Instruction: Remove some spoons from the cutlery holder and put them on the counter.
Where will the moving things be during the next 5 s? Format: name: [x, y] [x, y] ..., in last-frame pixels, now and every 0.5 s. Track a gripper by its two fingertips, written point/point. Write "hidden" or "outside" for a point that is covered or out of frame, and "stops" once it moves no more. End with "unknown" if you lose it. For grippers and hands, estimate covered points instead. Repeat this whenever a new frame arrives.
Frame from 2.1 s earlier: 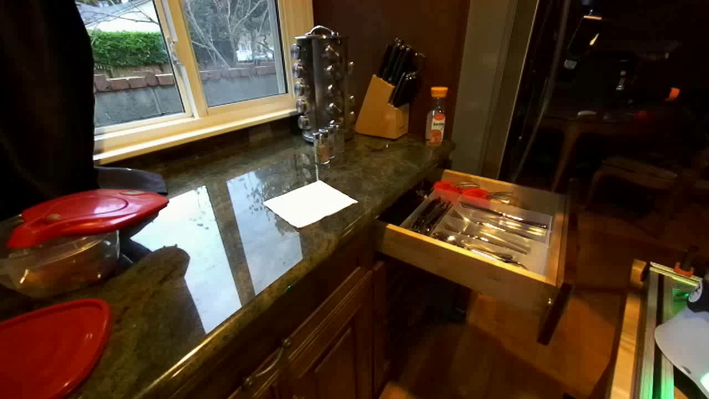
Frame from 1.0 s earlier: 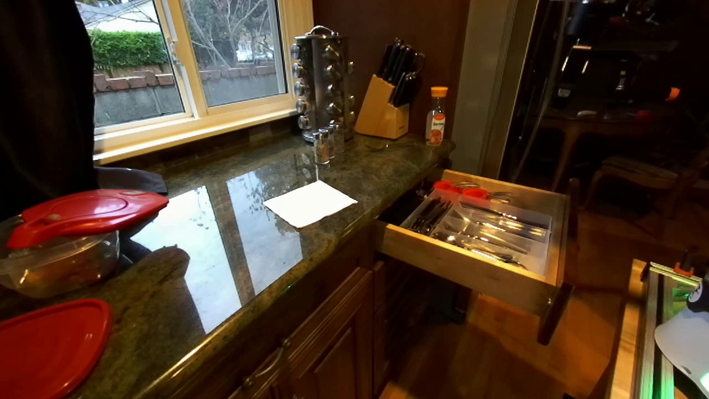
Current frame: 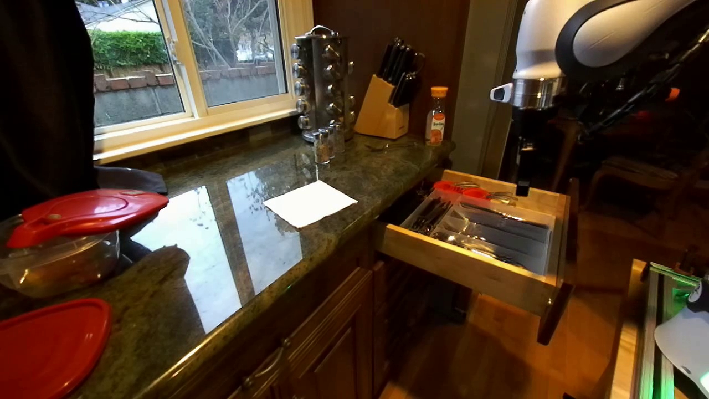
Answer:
gripper: [521, 178]/[521, 196] [512, 209]/[508, 228] [507, 213]/[502, 231] [490, 227]/[483, 241] [479, 237]/[476, 241] [478, 237]/[475, 242] [476, 238]/[474, 242] [474, 240]/[471, 245] [474, 242]/[471, 245] [470, 243]/[468, 247] [466, 242]/[464, 245]

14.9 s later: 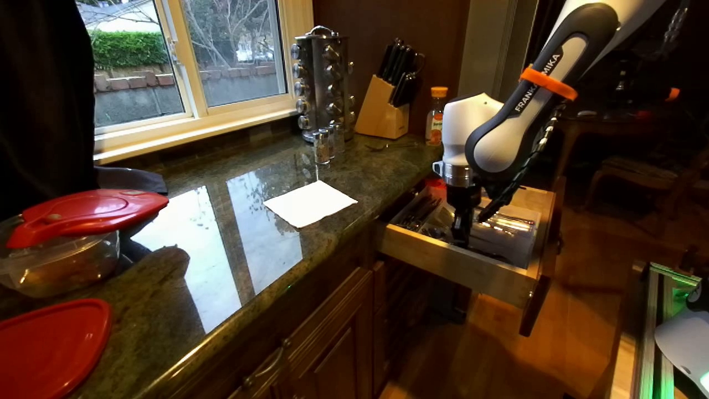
metal spoon: [466, 245] [466, 245] [463, 242] [466, 237] [470, 231] [479, 222] [491, 212] [490, 188] [479, 172] [467, 169] [419, 165]
gripper: [464, 247]/[463, 249] [463, 247]/[462, 249] [461, 244]/[460, 246] [462, 238]/[461, 240] [469, 231]/[469, 233] [483, 222]/[484, 225] [497, 210]/[498, 213] [496, 188]/[498, 190] [488, 173]/[489, 175] [479, 171]/[480, 173] [422, 159]/[424, 160]

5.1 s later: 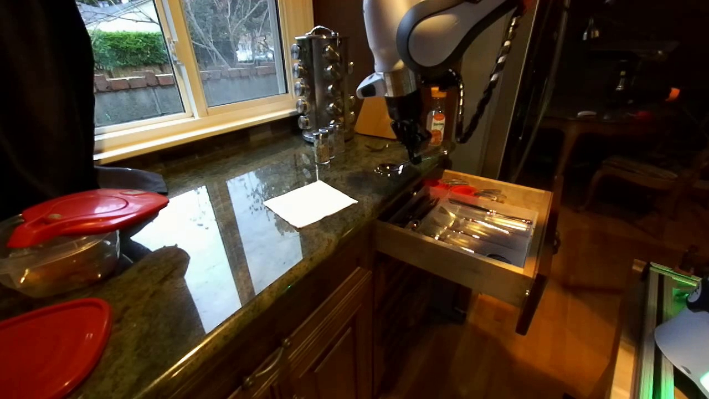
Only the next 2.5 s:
metal spoon: [411, 164] [375, 179] [362, 182] [356, 183] stops
gripper: [415, 160]/[418, 162] [380, 176]/[382, 177] [361, 180]/[364, 181] [351, 177]/[365, 183] [340, 156]/[360, 167] [372, 128]/[381, 142]

